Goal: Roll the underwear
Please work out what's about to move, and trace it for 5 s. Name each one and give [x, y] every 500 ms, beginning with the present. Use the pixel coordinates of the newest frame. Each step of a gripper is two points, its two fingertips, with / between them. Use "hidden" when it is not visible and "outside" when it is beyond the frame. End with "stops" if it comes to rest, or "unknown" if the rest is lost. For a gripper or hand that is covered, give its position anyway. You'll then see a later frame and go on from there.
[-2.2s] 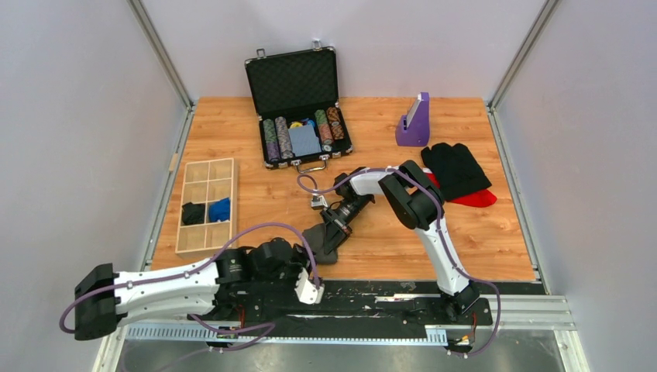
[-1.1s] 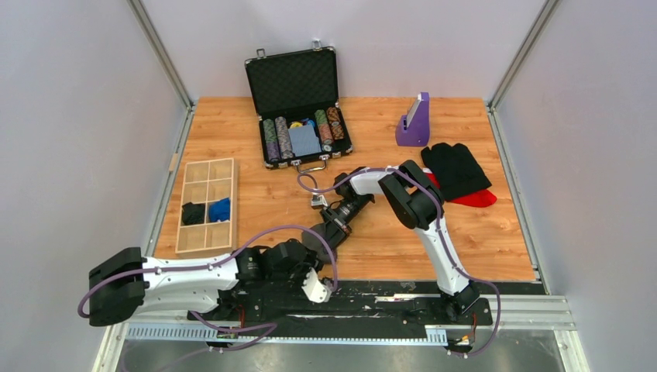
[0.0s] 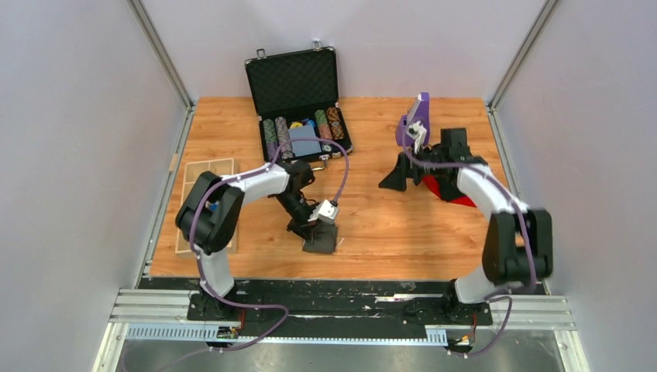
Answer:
dark grey underwear: [320, 238] [319, 243] [321, 236] [321, 237] [321, 242] [322, 249] [321, 254] [324, 263] [326, 262] [328, 260] [329, 257]
robot's left gripper: [312, 244]/[312, 244] [313, 247]/[313, 247] [318, 239]/[318, 239] [317, 241]/[317, 241] [316, 238]/[315, 238] [297, 196]/[303, 203] [260, 154]/[277, 169] [298, 217]/[296, 243] [324, 260]/[318, 281] [320, 254]/[316, 274] [321, 253]/[318, 268]
robot's right gripper: [378, 184]/[390, 174] [350, 252]/[347, 231] [335, 261]/[331, 236] [329, 252]/[326, 233] [324, 245]/[322, 239] [330, 256]/[327, 251] [324, 258]/[322, 256] [327, 263]/[329, 263] [327, 260]/[329, 261] [327, 259]/[329, 260] [326, 254]/[328, 255]

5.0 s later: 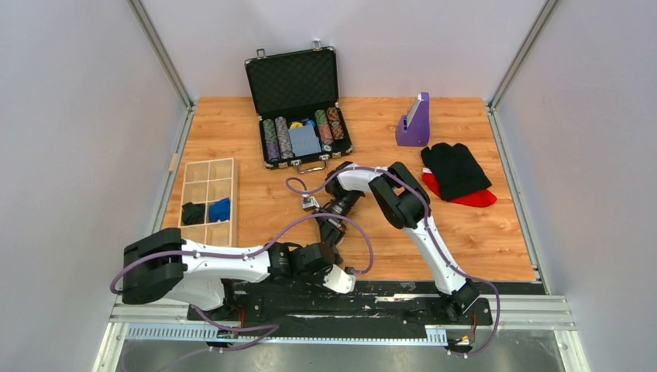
dark grey underwear: [328, 257] [332, 236] hidden hidden [247, 175] [224, 185] hidden hidden hidden hidden [207, 183]
robot's left gripper: [321, 253]/[318, 267] [319, 246]/[319, 246] [306, 242]/[306, 242] [291, 199]/[291, 199] [242, 179]/[242, 179] [202, 186]/[202, 186] [176, 171]/[176, 171] [182, 188]/[182, 188] [189, 191]/[189, 191] [193, 193]/[193, 193] [199, 188]/[199, 188]
robot's right gripper: [326, 254]/[328, 255] [328, 245]/[330, 246] [343, 204]/[350, 211] [383, 178]/[392, 174] [394, 163]/[408, 153] [394, 167]/[408, 159] [394, 167]/[409, 158] [396, 172]/[412, 163] [396, 177]/[411, 169] [396, 182]/[412, 174] [402, 207]/[420, 196]

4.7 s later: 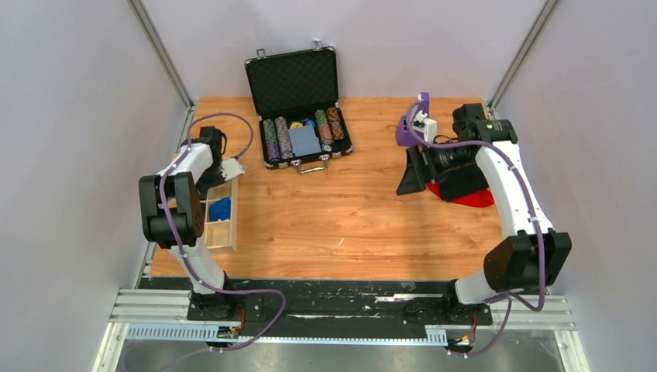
dark grey underwear: hidden [207, 183] [209, 179] [211, 181] [217, 188] [221, 192] stops
wooden compartment tray: [207, 206] [217, 198] [221, 193] [223, 195] [229, 203] [233, 207] stops
robot's left gripper: [194, 193]/[194, 193] [207, 183]/[207, 183] [214, 180]/[214, 180] [219, 189]/[219, 189] [222, 191]/[226, 195] [208, 176]/[217, 184] [213, 201]/[213, 201] [216, 202]/[216, 202] [209, 193]/[210, 194] [221, 183]/[222, 184] [230, 185]/[230, 186]
robot's right gripper: [398, 192]/[413, 183] [406, 210]/[425, 198] [410, 208]/[431, 197] [410, 198]/[432, 187] [405, 187]/[427, 173] [403, 185]/[424, 172] [405, 186]/[426, 169] [406, 189]/[428, 173] stops

